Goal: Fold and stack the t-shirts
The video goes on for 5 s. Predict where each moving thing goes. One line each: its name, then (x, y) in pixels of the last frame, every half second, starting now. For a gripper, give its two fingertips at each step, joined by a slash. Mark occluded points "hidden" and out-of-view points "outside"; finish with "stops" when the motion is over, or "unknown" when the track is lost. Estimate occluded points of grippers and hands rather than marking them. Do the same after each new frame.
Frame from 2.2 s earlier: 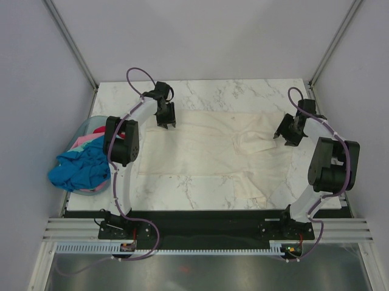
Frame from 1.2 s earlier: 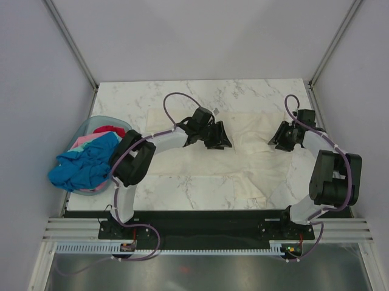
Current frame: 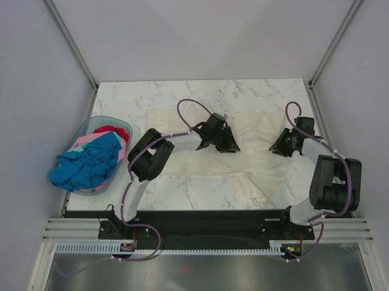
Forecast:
robot's left gripper: (236, 151)/(239, 150) (237, 151)/(237, 151) (234, 147)/(234, 147) (231, 148)/(231, 148) (228, 149)/(228, 149) (215, 140)/(220, 139) (181, 115)/(185, 113) (174, 116)/(178, 114) (173, 114)/(177, 111) (171, 114)/(176, 111) (174, 128)/(181, 126)
robot's right gripper: (270, 149)/(272, 151) (270, 150)/(270, 150) (267, 155)/(267, 155) (265, 163)/(265, 163) (261, 163)/(261, 163) (269, 144)/(275, 148) (274, 122)/(281, 126) (277, 119)/(279, 120) (282, 113)/(282, 113) (284, 109)/(288, 110) (276, 121)/(277, 122)

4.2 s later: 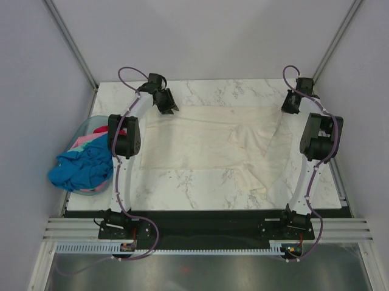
cream t-shirt: (221, 142) (223, 142) (225, 141) (229, 139) stops
robot's left gripper: (173, 113)/(178, 110) (171, 112)/(178, 110) (169, 143)/(176, 141) (162, 148)/(170, 145) (154, 167)/(159, 161) (153, 176)/(155, 168) (152, 170)/(152, 170) (150, 160)/(150, 160) stops
robot's right gripper: (283, 111)/(283, 111) (284, 111)/(286, 112) (277, 125)/(278, 126) (282, 117)/(283, 118) (285, 111)/(290, 114) (280, 115)/(285, 118) (274, 137)/(279, 142) (279, 174)/(284, 179) (281, 179)/(285, 184) (279, 181)/(281, 184) (285, 175)/(285, 175)

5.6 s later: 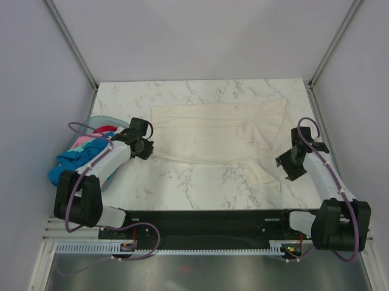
cream t-shirt: (230, 137) (230, 137) (230, 137) (230, 137) (230, 135) (226, 129) (224, 127) (223, 125) stops
robot's left gripper: (151, 152)/(151, 152) (151, 151)/(151, 151) (151, 151)/(151, 151) (152, 150)/(152, 150) (152, 149)/(152, 149) (154, 138)/(154, 138) (152, 131)/(152, 131) (151, 132)/(151, 132) (152, 129)/(152, 129) stops
robot's right gripper: (278, 167)/(285, 177) (275, 175)/(279, 185) (276, 176)/(277, 186) (276, 182)/(276, 184) (287, 166)/(287, 166) (289, 132)/(289, 132) (282, 122)/(282, 122) (279, 108)/(279, 108) (277, 111)/(277, 111) stops

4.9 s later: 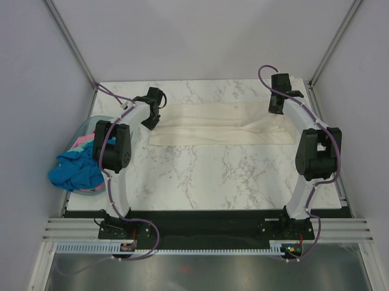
robot's left gripper: (151, 128)/(151, 128) (148, 123)/(148, 122) (154, 122)/(154, 122) (153, 128)/(154, 128) (153, 128)/(153, 128) (152, 127)/(152, 127) (166, 119)/(167, 118) (164, 138)/(164, 138) (162, 139)/(163, 138) (178, 136)/(182, 135) (181, 138)/(184, 138)
robot's right gripper: (278, 112)/(278, 112) (273, 113)/(273, 113) (273, 112)/(273, 112) (273, 109)/(273, 109) (269, 106)/(269, 106) (266, 105)/(269, 105) (281, 120)/(283, 120) (288, 139)/(289, 140) (282, 129)/(287, 131) (251, 121)/(260, 126) (249, 123)/(258, 128)

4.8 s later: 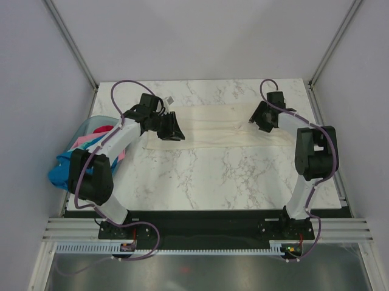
cream t-shirt: (221, 126) (221, 126) (221, 126) (221, 126) (221, 126) (222, 134) (226, 138) stops
robot's left gripper: (180, 139)/(184, 138) (180, 138)/(184, 137) (180, 138)/(183, 137) (181, 137)/(185, 136) (181, 144)/(185, 142) (173, 160)/(177, 158) (186, 136)/(192, 134) (221, 119)/(226, 117) (229, 123)/(235, 122) (232, 128)/(238, 127) (238, 128)/(238, 128)
robot's right gripper: (250, 122)/(259, 128) (249, 122)/(256, 127) (230, 107)/(236, 111) (246, 116)/(253, 119) (269, 130)/(273, 132) (281, 149)/(285, 151) (282, 131)/(287, 133) (269, 116)/(272, 117) (267, 119)/(272, 119) (265, 120)/(269, 120) (267, 118)/(267, 118)

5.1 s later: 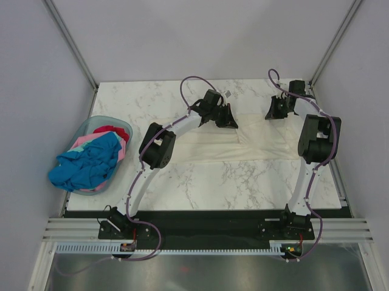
robot's left gripper: (238, 128)/(238, 128) (236, 129)/(236, 129) (233, 127)/(233, 127) (231, 131)/(231, 131) (230, 129)/(230, 129) (219, 126)/(222, 126) (199, 153)/(202, 153) (192, 153)/(196, 153) (190, 153)/(194, 153) (186, 158)/(191, 157) (189, 145)/(195, 143)
robot's right gripper: (266, 118)/(266, 118) (265, 115)/(265, 115) (264, 113)/(264, 113) (261, 110)/(261, 110) (261, 110)/(261, 110) (271, 115)/(272, 115) (276, 144)/(276, 144) (281, 146)/(281, 146) (291, 144)/(291, 144) (295, 151)/(295, 151) (291, 128)/(291, 128)

